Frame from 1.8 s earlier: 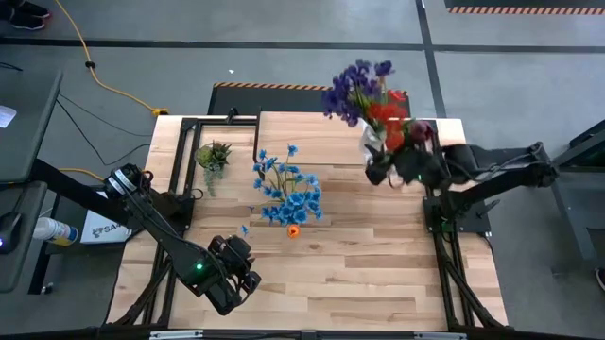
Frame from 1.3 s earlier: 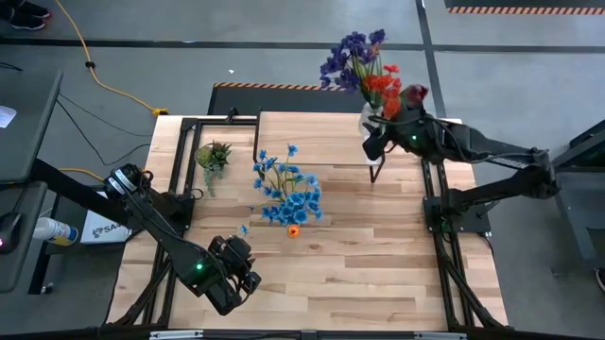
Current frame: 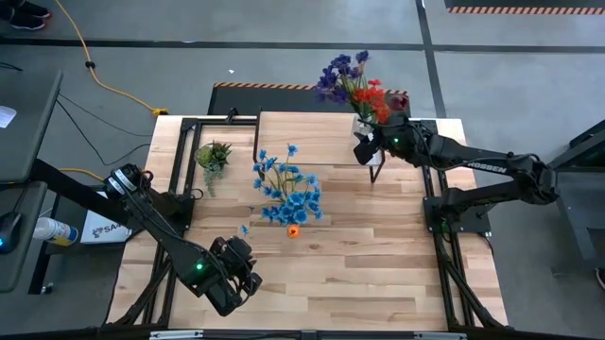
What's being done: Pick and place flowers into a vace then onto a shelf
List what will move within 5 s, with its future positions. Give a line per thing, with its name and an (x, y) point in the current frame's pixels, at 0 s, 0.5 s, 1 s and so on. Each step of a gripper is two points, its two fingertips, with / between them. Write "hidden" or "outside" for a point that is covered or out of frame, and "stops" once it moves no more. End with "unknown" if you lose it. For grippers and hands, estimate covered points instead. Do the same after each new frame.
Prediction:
robot's left gripper: (251, 258)/(255, 262) (252, 258)/(256, 263) (252, 258)/(256, 263) (253, 260)/(257, 264) (253, 260)/(257, 264) (253, 260)/(257, 264) (253, 260)/(257, 264) (253, 260)/(257, 264) (253, 261)/(258, 265) (262, 267)/(266, 271) (268, 256)/(272, 260)
robot's right gripper: (355, 132)/(366, 122) (356, 133)/(367, 123) (356, 133)/(367, 124) (355, 135)/(365, 127) (354, 138)/(366, 129) (355, 143)/(367, 133) (360, 145)/(372, 135) (373, 172)/(380, 160) (385, 209)/(386, 196) (387, 218)/(387, 204) (389, 219)/(388, 205)

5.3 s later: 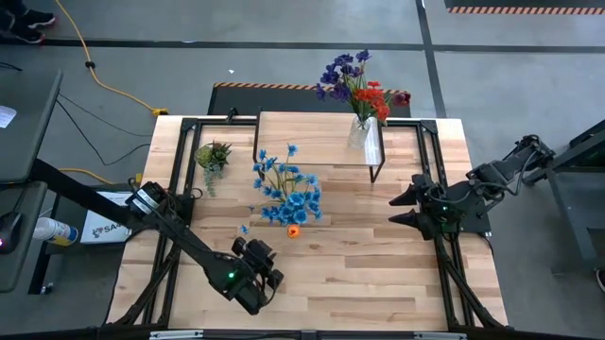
robot's left gripper: (271, 251)/(275, 255) (272, 246)/(282, 254) (276, 232)/(288, 241) (283, 225)/(296, 233) (291, 216)/(304, 225) (291, 220)/(303, 229) (280, 214)/(293, 223) (282, 209)/(295, 217) (286, 209)/(299, 217) stops

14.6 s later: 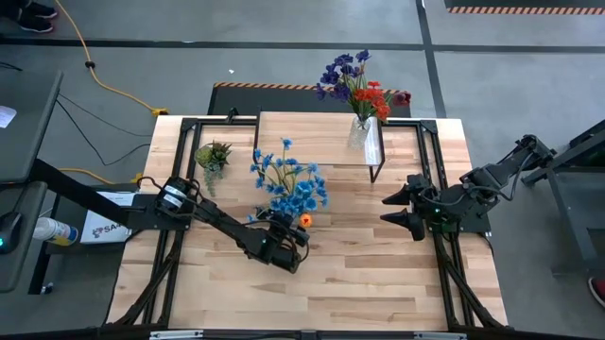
glass vase with blue and orange flowers: (289, 186) (292, 187) (295, 189) (298, 190) (289, 188) (280, 186) (275, 176) (274, 154) (273, 129) (269, 106) (265, 82)
robot's left gripper: (286, 203)/(305, 215) (289, 205)/(304, 214) (290, 205)/(305, 214) (296, 208)/(311, 218) (299, 211)/(314, 222) (291, 209)/(308, 221) (286, 196)/(303, 209) (281, 180)/(299, 193) (270, 157)/(290, 168) (262, 133)/(282, 139) (260, 123)/(281, 127)

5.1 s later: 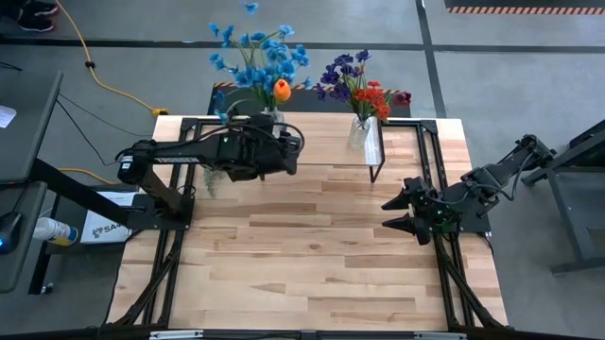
glass vase with blue and orange flowers: (264, 77) (274, 89) (278, 94) (276, 102) (267, 105) (270, 100) (272, 96) (273, 97) stops
robot's left gripper: (263, 121)/(283, 126) (274, 127)/(293, 133) (274, 132)/(293, 138) (272, 138)/(291, 144) (272, 138)/(290, 142) (273, 129)/(292, 133) (274, 131)/(292, 134) stops

